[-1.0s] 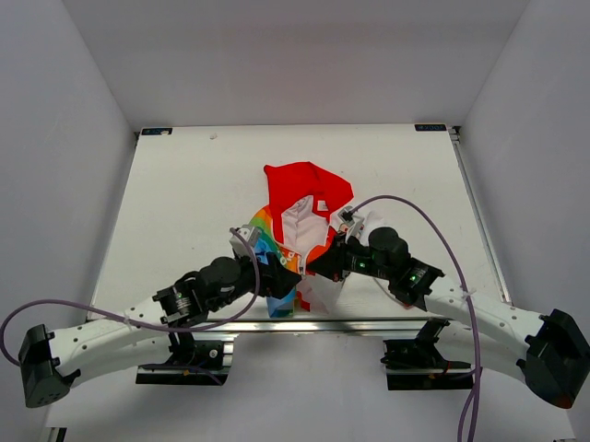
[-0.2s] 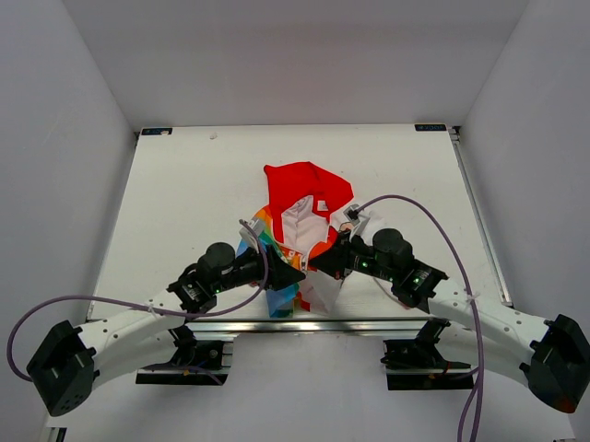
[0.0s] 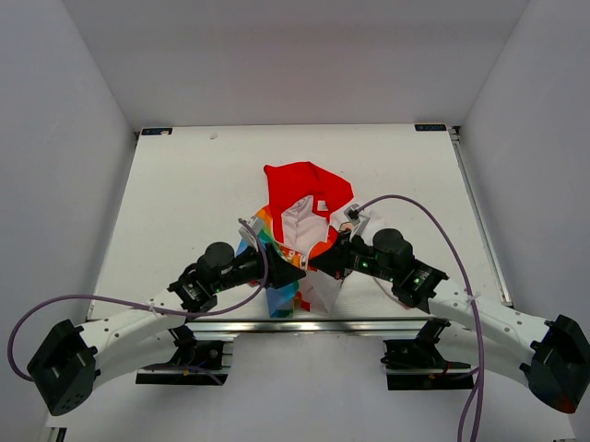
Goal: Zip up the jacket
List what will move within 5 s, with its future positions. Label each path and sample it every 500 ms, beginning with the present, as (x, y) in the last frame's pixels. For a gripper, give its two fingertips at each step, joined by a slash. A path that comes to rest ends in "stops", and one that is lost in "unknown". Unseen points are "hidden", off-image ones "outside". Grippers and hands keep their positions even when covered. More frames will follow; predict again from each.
robot's left gripper: (295, 268)/(305, 272) (300, 264)/(303, 265) (298, 264)/(298, 264) (298, 263)/(298, 263) (297, 260)/(297, 260) (297, 258)/(297, 258) (297, 258)/(297, 258) (298, 259)/(298, 259) (295, 266)/(295, 266) (296, 269)/(296, 269) (293, 275)/(293, 275)
robot's right gripper: (309, 261)/(309, 261) (309, 261)/(309, 261) (308, 261)/(309, 261) (306, 268)/(318, 262) (301, 283)/(311, 276) (295, 273)/(305, 268) (295, 270)/(300, 268) (298, 269)/(298, 269) (300, 270)/(300, 269) (302, 270)/(302, 270) (306, 260)/(306, 260)

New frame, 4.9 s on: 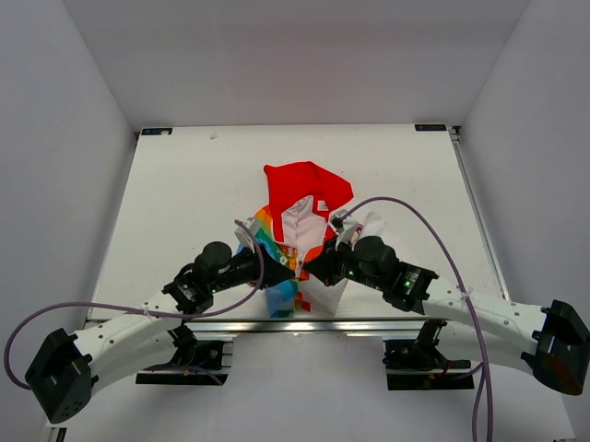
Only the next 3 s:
robot's left gripper: (294, 273)/(294, 273) (288, 291)/(288, 291) (279, 310)/(279, 310) (278, 299)/(278, 299) (257, 273)/(282, 273) (192, 211)/(221, 196) (180, 205)/(206, 187)
robot's right gripper: (305, 264)/(305, 264) (310, 244)/(310, 244) (316, 189)/(316, 189) (307, 186)/(307, 186) (322, 162)/(349, 160) (388, 180)/(419, 189) (399, 208)/(430, 217)

